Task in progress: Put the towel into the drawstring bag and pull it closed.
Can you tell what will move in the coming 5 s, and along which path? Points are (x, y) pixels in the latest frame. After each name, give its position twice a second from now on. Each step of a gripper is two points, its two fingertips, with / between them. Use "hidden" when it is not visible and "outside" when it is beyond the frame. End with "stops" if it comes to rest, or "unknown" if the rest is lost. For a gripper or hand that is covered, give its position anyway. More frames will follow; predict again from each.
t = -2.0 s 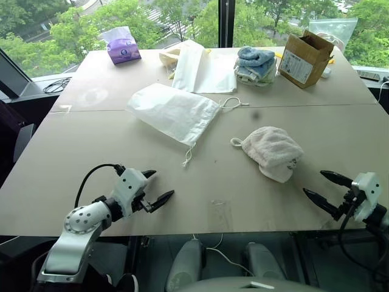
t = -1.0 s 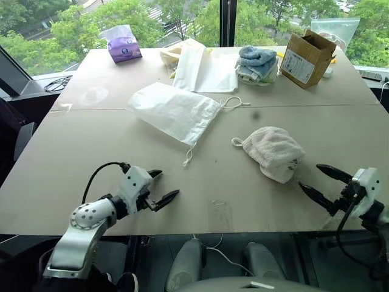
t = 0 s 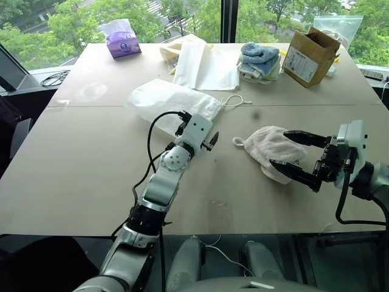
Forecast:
white drawstring bag: (174, 112) (173, 111) (167, 107) (166, 102) (152, 106) (139, 111) (119, 116) (111, 123) (105, 124) (97, 124) (121, 115)
left gripper: (198, 123)/(218, 132) (195, 124)/(209, 131) (191, 126)/(194, 128) (184, 120)/(187, 122) (170, 126)/(173, 127) (155, 132)/(159, 133) (138, 135)/(147, 138) (122, 142)/(144, 151) (122, 145)/(137, 151) (125, 148)/(128, 148) (146, 134)/(149, 135)
right gripper: (269, 160)/(283, 133) (270, 158)/(285, 132) (273, 155)/(288, 129) (273, 151)/(289, 126) (271, 150)/(286, 126) (268, 149)/(284, 125) (262, 155)/(277, 129) (258, 163)/(270, 137) (258, 164)/(271, 139) stops

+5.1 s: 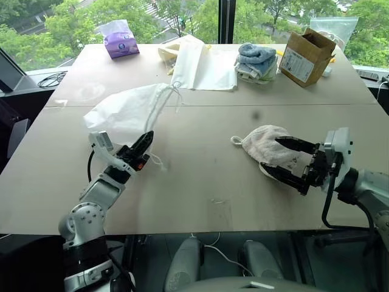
white drawstring bag: (126, 113) (148, 114) (160, 120) (165, 125) (166, 125) (167, 124) (162, 120) (157, 118) (154, 116) (151, 113) (151, 110)
left gripper: (151, 131)/(153, 133) (167, 128)/(168, 130) (181, 138)/(182, 140) (187, 147)/(189, 148) (188, 147)/(195, 151) (188, 145)/(199, 154) (185, 141)/(192, 146) (181, 141)/(185, 144) (167, 135)/(175, 143) (153, 129)/(165, 143) (150, 124)/(162, 139)

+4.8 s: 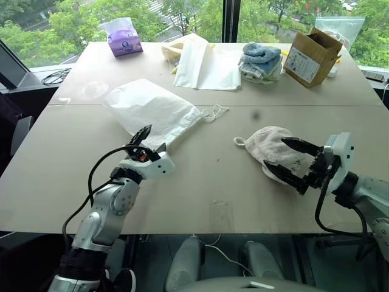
white drawstring bag: (152, 111) (150, 109) (147, 106) (144, 104) (144, 102) (144, 99) (142, 97) (142, 93) (142, 90) (162, 85) (181, 82)
left gripper: (151, 125)/(165, 143) (148, 122)/(156, 134) (144, 119)/(146, 125) (143, 113)/(146, 118) (146, 112)/(149, 116) (148, 113)/(150, 116) (141, 105)/(144, 109) (137, 107)/(142, 108) (131, 108)/(140, 107) (151, 94)/(155, 95) (162, 88)/(165, 90)

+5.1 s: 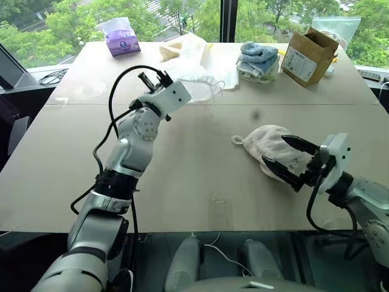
white drawstring bag: (184, 81) (180, 80) (183, 84) (186, 88) (191, 91) (193, 99) (203, 102) (209, 105) (204, 113) (183, 143) (183, 141)
fluffy beige towel: (273, 153) (273, 153) (265, 150) (254, 147) (247, 142) (246, 115) (235, 132) (233, 134) (229, 119) (204, 144) (202, 137)
left gripper: (163, 87)/(166, 89) (163, 86)/(166, 88) (170, 91)/(173, 93) (179, 96)/(182, 99) (192, 102)/(194, 103) (204, 100)/(206, 102) (207, 89)/(209, 92) (216, 115)/(216, 117) (221, 128)/(222, 130) (221, 128)/(222, 130) (224, 128)/(225, 130)
right gripper: (262, 156)/(281, 136) (282, 132)/(304, 122) (276, 134)/(290, 133) (258, 139)/(266, 140) (249, 140)/(252, 142) (249, 114)/(252, 113) (237, 130)/(239, 128) (233, 130)/(235, 129) (227, 106)/(230, 105) (207, 139)/(208, 137) (210, 131)/(211, 130)

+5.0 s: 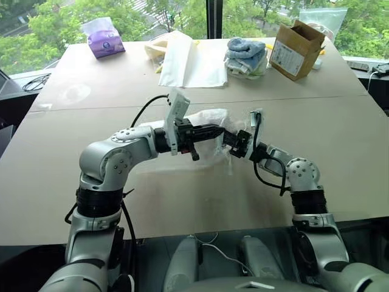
white drawstring bag: (183, 141) (187, 121) (182, 125) (182, 127) (180, 127) (178, 130) (177, 130) (185, 114) (234, 108) (233, 112) (235, 116)
fluffy beige towel: (202, 137) (208, 120) (201, 129) (200, 128) (199, 130) (198, 133) (198, 133) (204, 118) (248, 116) (241, 121) (240, 126)
left gripper: (224, 128)/(225, 130) (226, 131)/(227, 133) (229, 120)/(230, 122) (224, 111)/(226, 113) (207, 115)/(208, 117) (206, 122)/(207, 124) (205, 121)/(206, 123) (200, 103)/(202, 106) (245, 94)/(249, 97) (220, 114)/(228, 123) (206, 128)/(218, 145)
right gripper: (210, 131)/(211, 130) (213, 120)/(215, 118) (210, 132)/(211, 129) (209, 127)/(212, 123) (238, 119)/(243, 117) (250, 115)/(261, 114) (241, 115)/(246, 112) (259, 82)/(262, 81) (298, 77)/(302, 76) (276, 88)/(280, 87) (263, 96)/(267, 94)

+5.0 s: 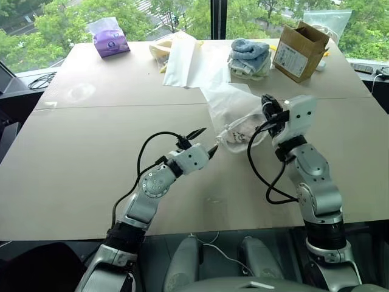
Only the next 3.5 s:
white drawstring bag: (235, 116) (236, 115) (236, 115) (237, 114) (228, 92) (220, 99) (213, 104) (212, 112)
left gripper: (206, 128)/(218, 145) (207, 120)/(216, 133) (206, 116)/(212, 124) (205, 113)/(208, 116) (126, 61)/(130, 64) (105, 72)/(108, 74) (118, 107)/(124, 111) (147, 154)/(162, 169)
right gripper: (263, 96)/(267, 94) (265, 100)/(269, 99) (266, 103)/(270, 102) (267, 106)/(270, 105) (329, 112)/(332, 111) (348, 117)/(351, 116) (334, 135)/(339, 130) (301, 178)/(313, 164)

